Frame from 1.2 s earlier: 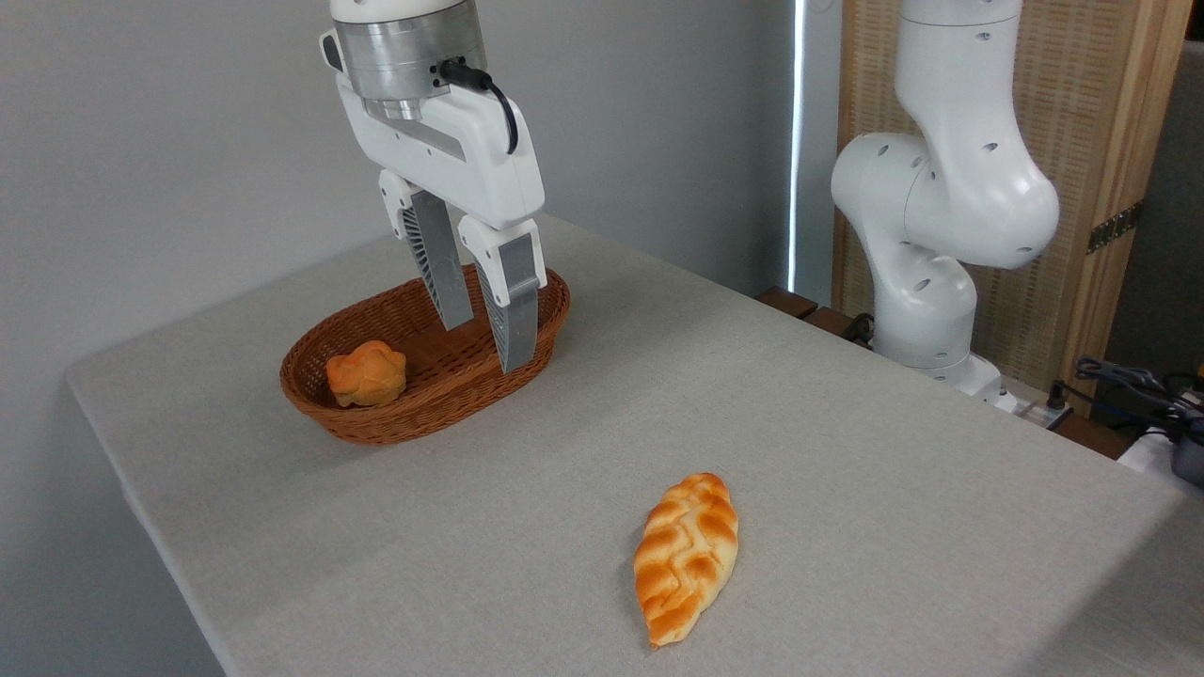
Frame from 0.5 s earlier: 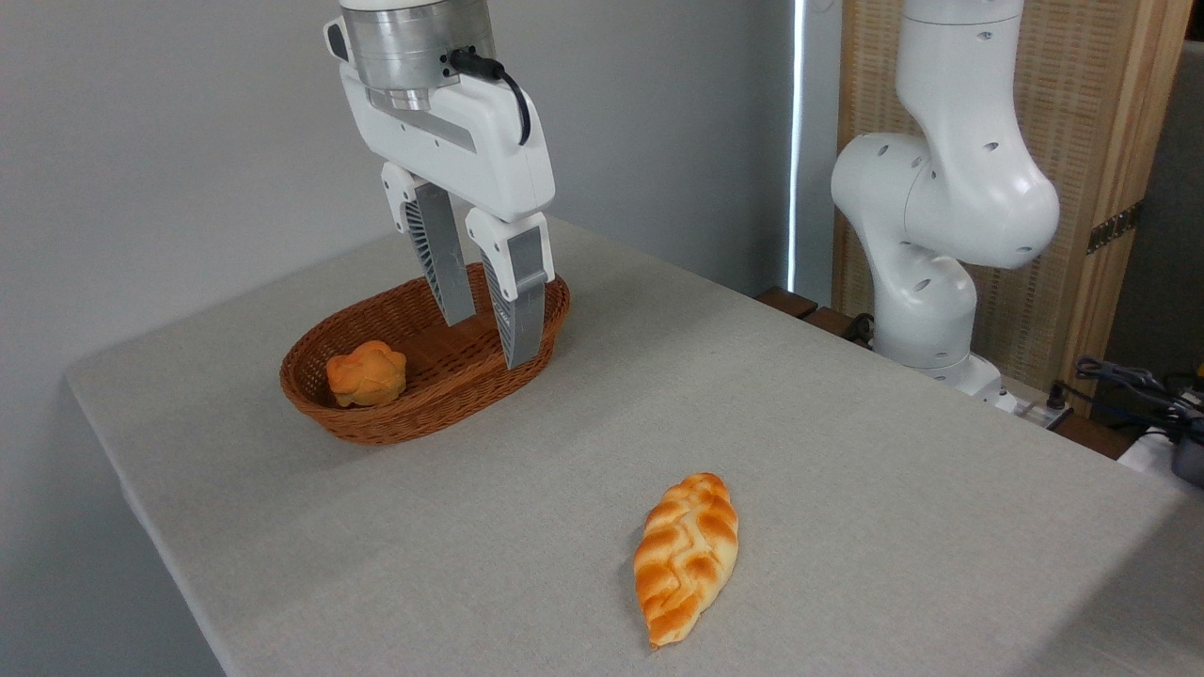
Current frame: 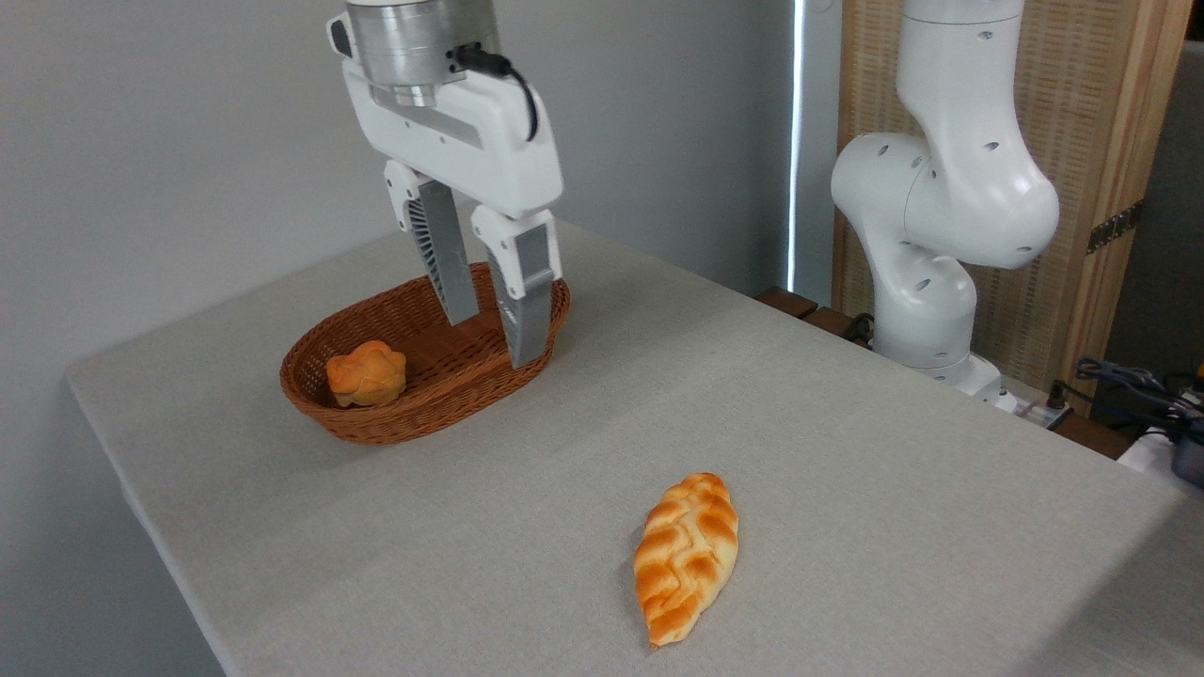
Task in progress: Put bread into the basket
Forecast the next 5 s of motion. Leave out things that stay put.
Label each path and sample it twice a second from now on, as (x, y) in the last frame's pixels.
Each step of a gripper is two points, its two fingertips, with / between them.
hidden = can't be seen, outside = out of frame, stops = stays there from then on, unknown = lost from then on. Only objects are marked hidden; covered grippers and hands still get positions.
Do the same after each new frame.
long braided bread: (685, 555) (685, 555) (685, 555) (685, 555) (685, 554) (689, 552) (694, 550) (702, 547) (698, 549) (589, 493) (484, 329)
robot gripper: (463, 322)/(529, 365) (549, 408)/(629, 452) (623, 485)/(714, 528) (637, 502)/(727, 544) (643, 505)/(731, 548) (649, 511)/(738, 554) (656, 517)/(743, 559) (662, 527)/(745, 564) (670, 515)/(730, 555) (579, 449)/(626, 491) (480, 280)/(519, 297)

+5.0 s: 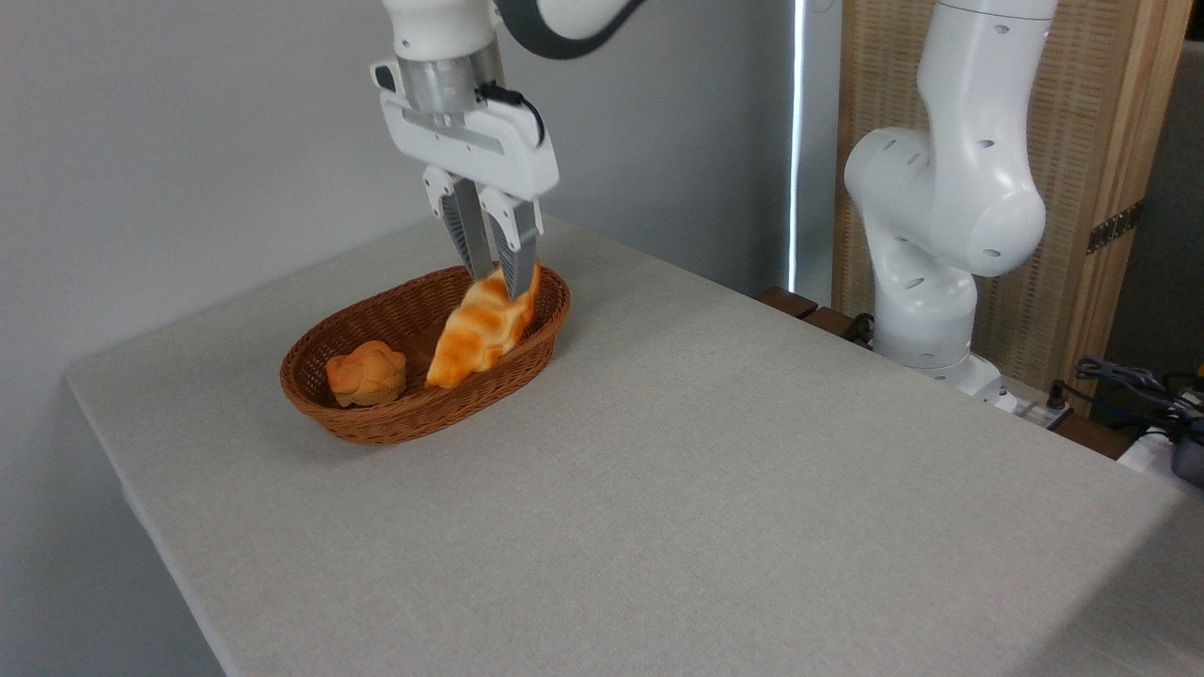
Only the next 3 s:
long braided bread: (484, 329) (467, 356) (463, 367) stops
robot gripper: (480, 280)/(519, 297) (448, 265)/(488, 284) (448, 290)/(501, 320) (448, 311)/(505, 345) (447, 328)/(505, 364) (449, 340)/(509, 378) (455, 344)/(521, 382)

